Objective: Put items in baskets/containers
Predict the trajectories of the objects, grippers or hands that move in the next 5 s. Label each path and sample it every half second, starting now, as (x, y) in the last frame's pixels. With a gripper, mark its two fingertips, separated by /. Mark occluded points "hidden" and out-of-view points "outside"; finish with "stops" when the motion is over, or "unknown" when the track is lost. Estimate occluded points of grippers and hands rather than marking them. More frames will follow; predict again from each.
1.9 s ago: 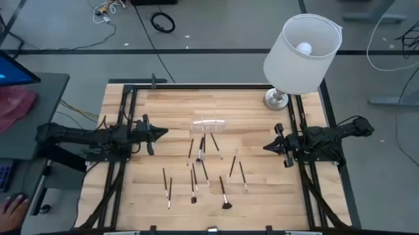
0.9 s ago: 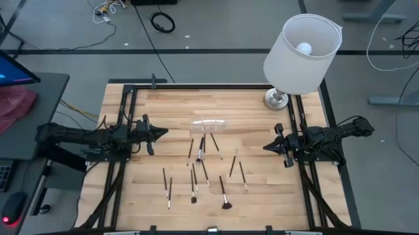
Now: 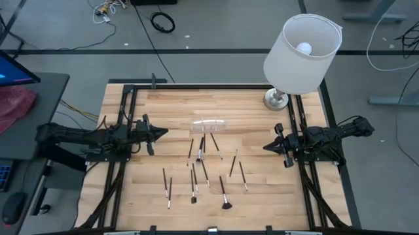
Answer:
robot's right gripper: (263, 149)/(263, 148) (263, 149)/(263, 148) (263, 149)/(263, 148) (263, 149)/(263, 148) (263, 149)/(263, 148) (263, 149)/(263, 148) (263, 149)/(263, 148) (266, 146)/(266, 145) (267, 145)/(267, 144) (268, 136)/(268, 135) (257, 138)/(257, 132)

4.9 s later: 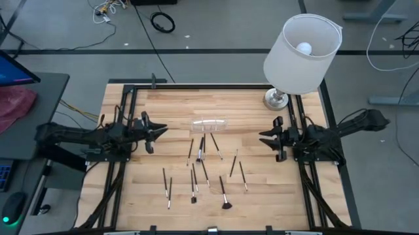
thin black makeup brush: (244, 176) (244, 176) (244, 176) (244, 176) (245, 176) (245, 173) (245, 170) stops
robot's left gripper: (167, 125)/(168, 129) (166, 115)/(169, 120) (164, 111)/(167, 116) (163, 110)/(166, 115) (163, 111)/(167, 116) (163, 111)/(167, 116) (163, 111)/(167, 116) (163, 111)/(166, 116) (164, 113)/(167, 117) stops
robot's right gripper: (259, 139)/(259, 133) (238, 140)/(238, 133) (235, 156)/(237, 150) (239, 169)/(242, 164) (239, 169)/(242, 164) (240, 168)/(243, 164) (242, 163)/(243, 162) (238, 160)/(240, 156) (239, 165)/(241, 160) (247, 170)/(249, 165) (248, 168)/(248, 168)

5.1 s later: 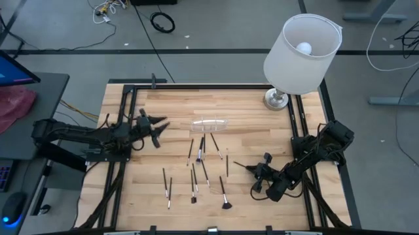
thin black makeup brush: (247, 168) (241, 166) (236, 164) (234, 164) (228, 162) (226, 161) (226, 161) (226, 161) (226, 161) (226, 161) (224, 154)
robot's left gripper: (168, 119)/(170, 124) (183, 140)/(183, 146) (214, 148)/(214, 153) (227, 157)/(226, 163) (228, 157)/(227, 163) (227, 159)/(226, 162) (226, 160)/(226, 161) (225, 158)/(224, 162) (225, 158)/(225, 161) stops
robot's right gripper: (248, 168)/(248, 168) (240, 166)/(240, 166) (235, 164)/(235, 164) (235, 164)/(235, 164) (228, 163)/(228, 163) (227, 161)/(227, 161) (227, 161)/(227, 161) (226, 161)/(226, 161) (227, 161)/(227, 161) (227, 161)/(227, 160) (226, 162)/(227, 157)

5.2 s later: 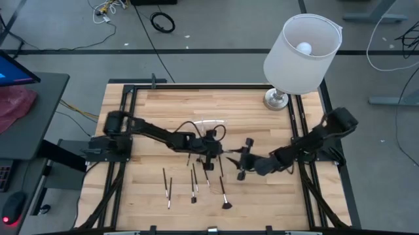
thin black makeup brush: (224, 151) (203, 119) (192, 128) (193, 128) (193, 128) (195, 127) (202, 123) (219, 116) (219, 118) (220, 120) (221, 122)
robot's left gripper: (222, 150)/(222, 151) (198, 121)/(199, 122) (192, 130)/(192, 131) (192, 130)/(192, 131) (192, 129)/(192, 130) (192, 128)/(192, 133) (187, 121)/(190, 129) stops
robot's right gripper: (226, 157)/(228, 150) (229, 158)/(230, 150) (215, 130)/(218, 124) (197, 128)/(199, 121) (197, 126)/(198, 123) (197, 128)/(197, 128) (203, 118)/(203, 118) (224, 112)/(224, 112) (221, 118)/(222, 117) (218, 119)/(220, 115) (213, 124)/(215, 118)

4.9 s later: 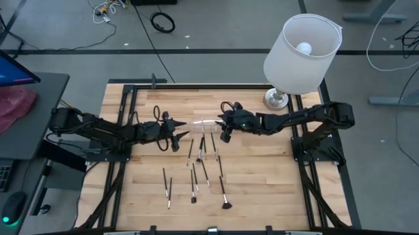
thin black makeup brush: (220, 163) (220, 163) (220, 163) (220, 163) (220, 163) hidden hidden hidden (244, 160) (249, 159) (252, 158)
robot's right gripper: (215, 122)/(217, 116) (213, 152)/(213, 146) (221, 151)/(223, 147) (217, 151)/(220, 147) (217, 154)/(220, 150) (220, 158)/(223, 154) (223, 158)/(225, 153) (228, 158)/(231, 153) (245, 158)/(249, 154) (245, 154)/(249, 152) (246, 155)/(251, 151)

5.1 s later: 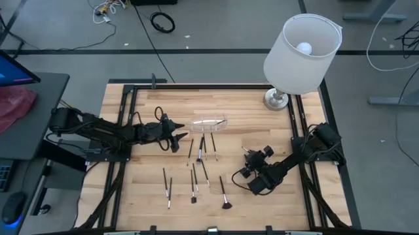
thin black makeup brush: (252, 157) (252, 157) (252, 156) (253, 156) (253, 156) (253, 156) (253, 156) (253, 156) (246, 156) (238, 157) (232, 157)
robot's left gripper: (185, 126)/(188, 133) (185, 126)/(188, 133) (185, 127)/(188, 134) (185, 127)/(188, 134) (186, 126)/(189, 134) (186, 126)/(189, 133) (186, 126)/(189, 133) (192, 136)/(192, 144) (214, 147)/(213, 154) (224, 153)/(223, 159) (223, 153)/(222, 159)
robot's right gripper: (246, 155)/(251, 151) (247, 155)/(251, 150) (250, 150)/(253, 144) (252, 152)/(254, 146) (249, 155)/(252, 150) (247, 155)/(250, 150) (247, 154)/(250, 149) (248, 151)/(249, 151) (239, 151)/(239, 151) (226, 157)/(227, 157) (225, 157)/(225, 157)

